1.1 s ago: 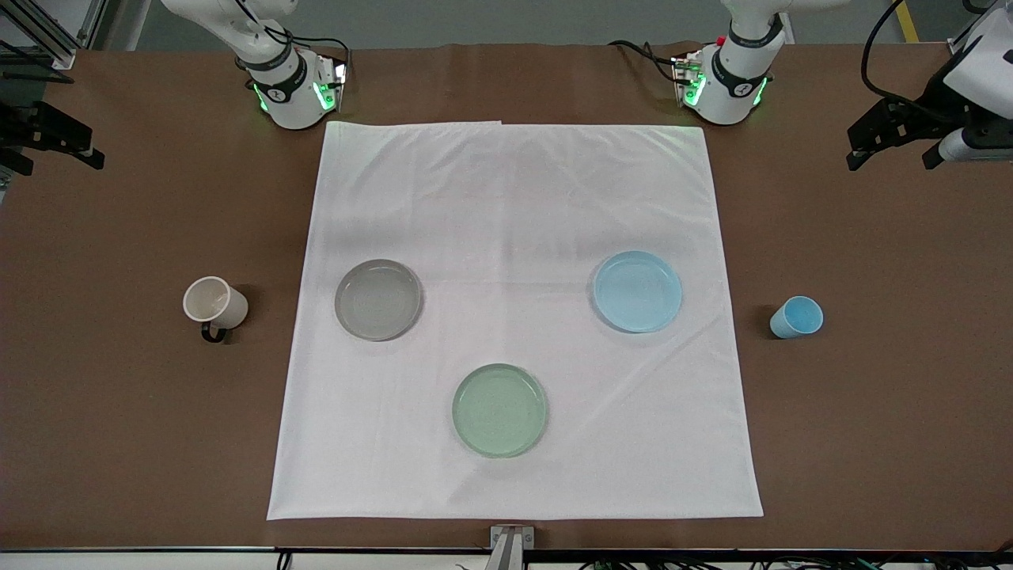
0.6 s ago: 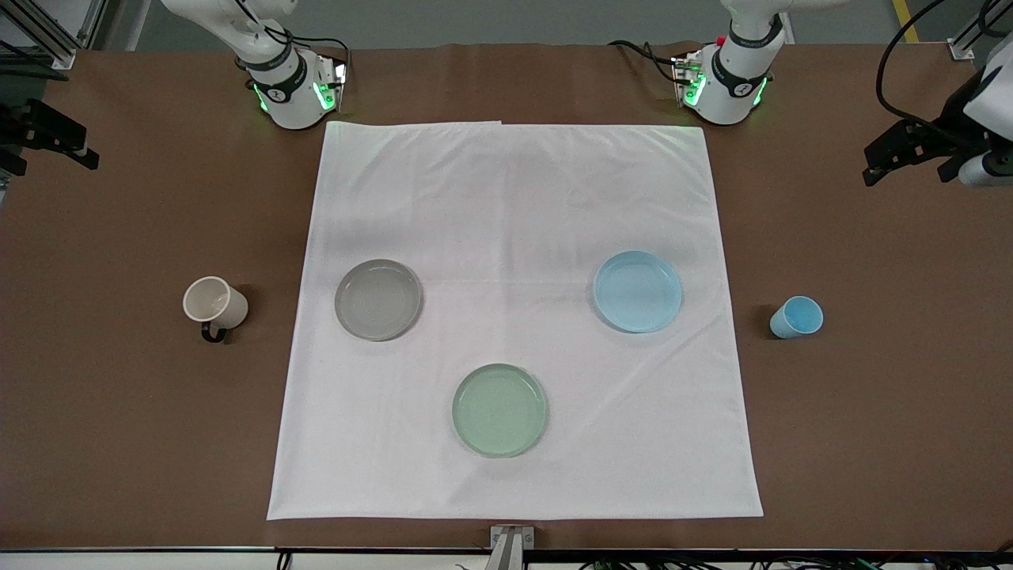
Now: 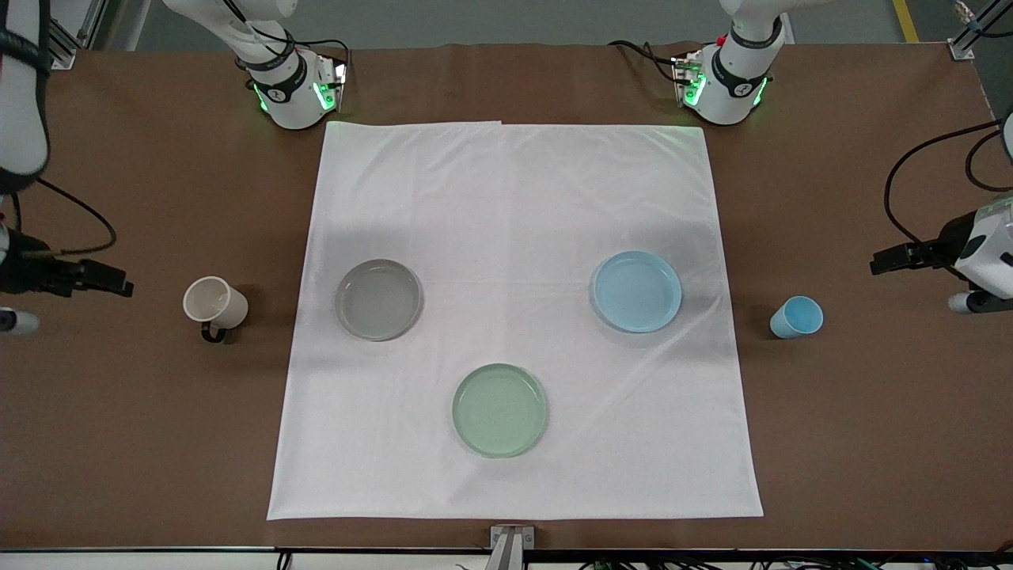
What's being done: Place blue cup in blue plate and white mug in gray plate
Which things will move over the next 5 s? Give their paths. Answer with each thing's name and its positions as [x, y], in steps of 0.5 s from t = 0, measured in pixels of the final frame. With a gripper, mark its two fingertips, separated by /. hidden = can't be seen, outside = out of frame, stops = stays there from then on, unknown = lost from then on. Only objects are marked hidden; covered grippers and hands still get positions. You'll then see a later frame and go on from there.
white mug with black handle: [215, 306] [215, 306] [215, 305] [217, 304] [219, 306] [290, 306] [357, 294] [371, 289] stops
blue cup: [796, 317] [796, 317] [796, 317] [796, 318] [757, 312] [685, 295] [649, 284] stops
robot's left gripper: [874, 270]/[928, 264] [824, 299]/[869, 294] [807, 311]/[835, 308] [816, 314]/[817, 314] [780, 312]/[781, 312] [699, 292]/[700, 291] [658, 280]/[661, 278] [665, 301]/[695, 288] [792, 329]/[838, 313] [856, 277]/[919, 261] [869, 216]/[942, 208]
robot's right gripper: [76, 293]/[131, 292] [158, 329]/[202, 333] [183, 327]/[222, 331] [197, 327]/[224, 331] [208, 332]/[216, 333] [273, 335]/[280, 337] [349, 321]/[357, 324] [358, 312]/[365, 315] [351, 310]/[370, 318] [246, 325]/[291, 331] [122, 305]/[173, 309]

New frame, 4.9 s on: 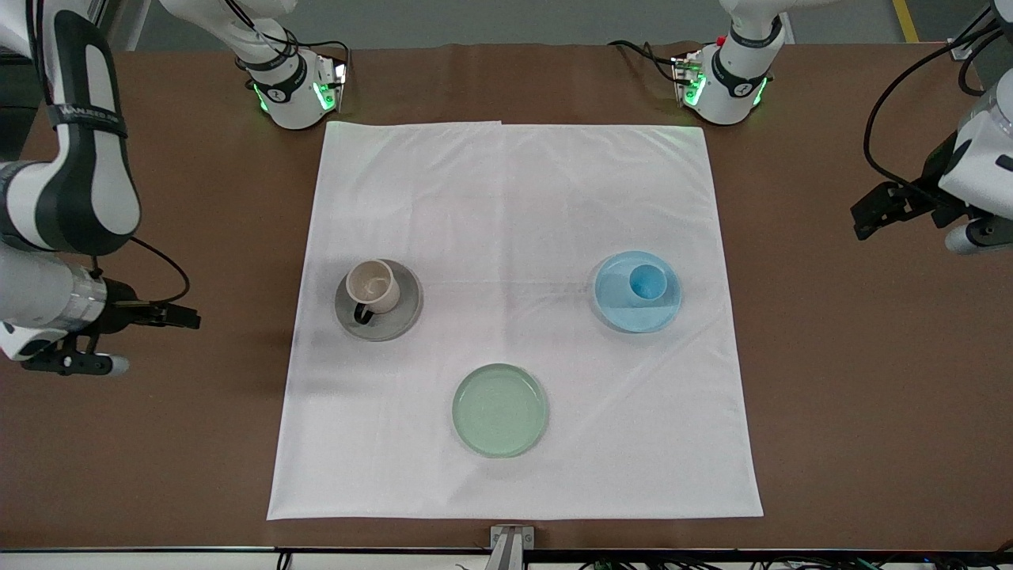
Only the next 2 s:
robot's left gripper: [862, 232]/[933, 221] [876, 195]/[948, 189] [860, 184]/[930, 180] [842, 180]/[910, 177] [831, 178]/[898, 177]
robot's right gripper: [145, 318]/[195, 321] [81, 293]/[136, 298] [78, 275]/[134, 281] [55, 230]/[115, 234] [37, 180]/[99, 183]

